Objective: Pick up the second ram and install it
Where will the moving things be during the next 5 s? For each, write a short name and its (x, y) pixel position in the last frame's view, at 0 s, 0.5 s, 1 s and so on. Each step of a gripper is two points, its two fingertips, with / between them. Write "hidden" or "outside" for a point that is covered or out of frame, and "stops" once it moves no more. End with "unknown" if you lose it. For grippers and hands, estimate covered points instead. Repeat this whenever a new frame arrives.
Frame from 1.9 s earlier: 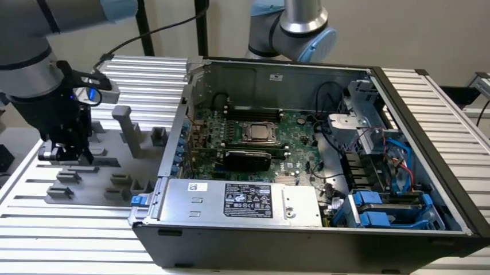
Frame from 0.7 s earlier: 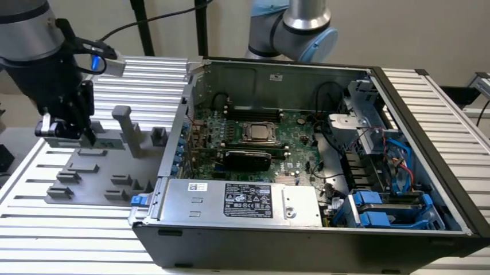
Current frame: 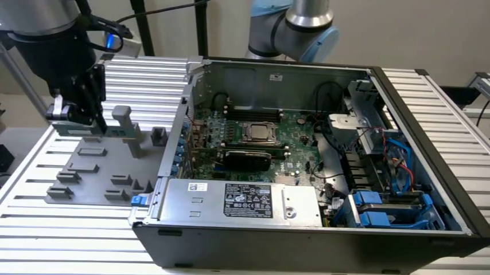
green RAM stick: (95, 131) (104, 122) (114, 111) (126, 103) (139, 98) (154, 97) (170, 97) (185, 97) (199, 96) (212, 94) (225, 93)
black two-finger gripper: (97, 134)/(100, 129) (107, 124)/(109, 120) (117, 113)/(119, 109) (128, 105)/(131, 100) (142, 100)/(144, 96) (158, 99)/(159, 95) (174, 99)/(175, 95) (190, 99)/(191, 95) (204, 98)/(205, 94) (217, 97)/(218, 92) (230, 95)/(230, 90)

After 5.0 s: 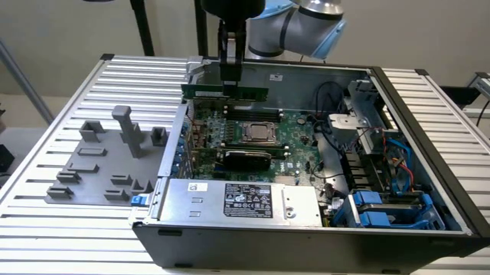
green RAM stick: (225, 93) (233, 90) (241, 88) (247, 87) (252, 89) (257, 93) (261, 95) (264, 95) stops
black two-finger gripper: (230, 95)/(230, 90) (238, 92)/(239, 87) (246, 90)/(247, 85) (253, 89)/(253, 84) (257, 91)/(258, 86) (262, 94)/(262, 90) (265, 96)/(266, 92) (268, 97)/(269, 92) stops

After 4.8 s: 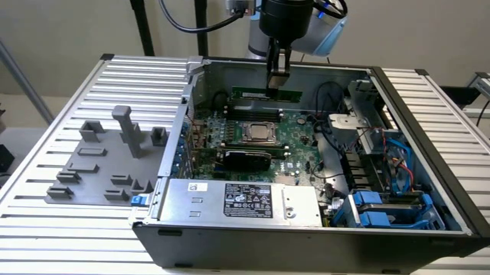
green RAM stick: (266, 95) (266, 96) (265, 97) (264, 99) (262, 103) (260, 106) (258, 109) (258, 113) (258, 117) (257, 120) (257, 123)
black two-finger gripper: (271, 96)/(272, 92) (271, 98)/(271, 93) (270, 99)/(271, 94) (270, 101)/(270, 96) (267, 104)/(267, 100) (264, 108)/(264, 103) (263, 112)/(263, 107) (263, 115)/(263, 110) (262, 118)/(262, 113) (262, 121)/(262, 117) (261, 125)/(261, 120)

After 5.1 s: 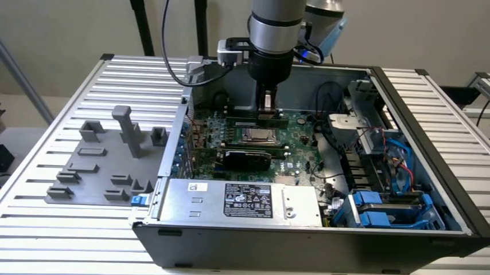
green RAM stick: (256, 124) (256, 128) (256, 132) (256, 134) (256, 137) (255, 139) stops
black two-finger gripper: (261, 125)/(261, 121) (261, 130)/(261, 125) (260, 133)/(260, 129) (260, 136)/(260, 131) (260, 138)/(260, 134) (260, 140)/(260, 136) stops

